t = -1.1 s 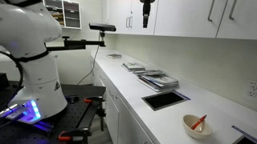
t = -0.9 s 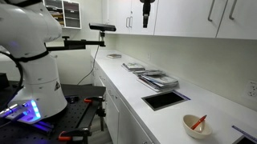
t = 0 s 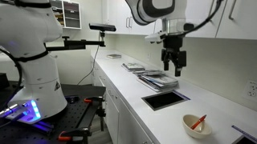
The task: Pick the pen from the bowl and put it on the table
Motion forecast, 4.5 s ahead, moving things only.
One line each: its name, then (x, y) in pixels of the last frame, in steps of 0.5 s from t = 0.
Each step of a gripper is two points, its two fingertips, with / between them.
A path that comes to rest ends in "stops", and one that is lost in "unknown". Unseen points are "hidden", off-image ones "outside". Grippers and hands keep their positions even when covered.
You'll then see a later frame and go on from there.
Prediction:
red pen: (199, 122) (199, 122) (199, 122) (199, 122) (199, 122) (199, 121) (193, 109) (172, 98) (166, 109) (167, 115)
gripper: (178, 76)/(167, 71) (182, 84)/(170, 76) (187, 102)/(175, 93) (194, 121)/(186, 114) (199, 126)/(190, 119) (199, 129)/(195, 125) (202, 112)/(200, 110) (169, 96)/(167, 94) (167, 111)/(166, 109) (173, 107)/(167, 101)

